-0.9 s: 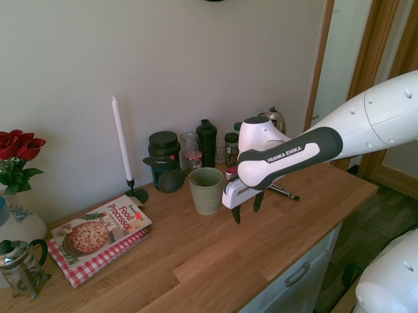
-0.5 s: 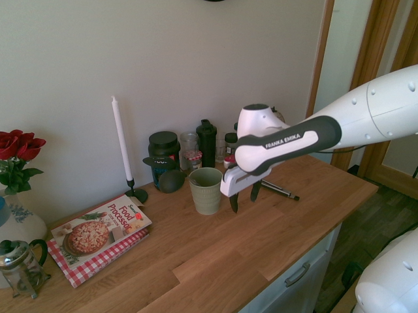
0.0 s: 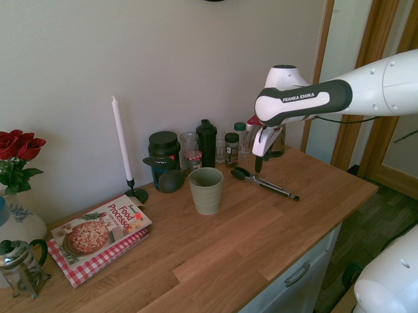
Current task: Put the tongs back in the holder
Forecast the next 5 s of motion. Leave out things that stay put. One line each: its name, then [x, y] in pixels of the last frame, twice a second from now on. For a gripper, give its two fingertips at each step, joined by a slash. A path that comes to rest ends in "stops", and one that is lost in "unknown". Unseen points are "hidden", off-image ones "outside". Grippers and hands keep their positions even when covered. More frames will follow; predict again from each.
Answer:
metal tongs with black tips: [263, 183] [263, 183] [263, 183] [263, 183] [263, 183] [263, 183] [262, 183] [262, 183] [261, 183] [263, 182] [262, 163]
robot gripper: [257, 173]/[266, 161] [249, 176]/[257, 163] [237, 178]/[246, 166] [235, 180]/[245, 170] [237, 184]/[246, 173] [238, 188]/[247, 176] [241, 190]/[249, 178] [247, 189]/[253, 179] [251, 187]/[255, 181] [253, 184]/[256, 179] [252, 162]/[254, 157]

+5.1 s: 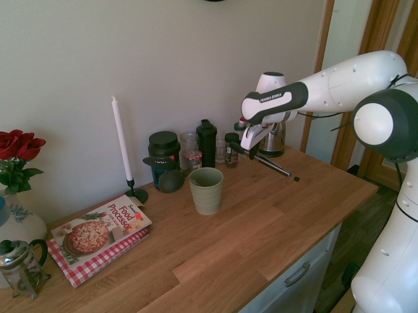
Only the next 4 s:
metal tongs with black tips: [262, 160] [235, 131] [207, 119] [199, 127] [198, 138] [195, 146] [193, 154] [192, 158] [193, 159]
robot gripper: [251, 159]/[254, 154] [225, 129]/[229, 124] [197, 115]/[202, 111] [191, 120]/[197, 117] [191, 130]/[197, 127] [187, 136]/[198, 132] [183, 142]/[199, 137] [183, 147]/[202, 141] [185, 149]/[204, 143]

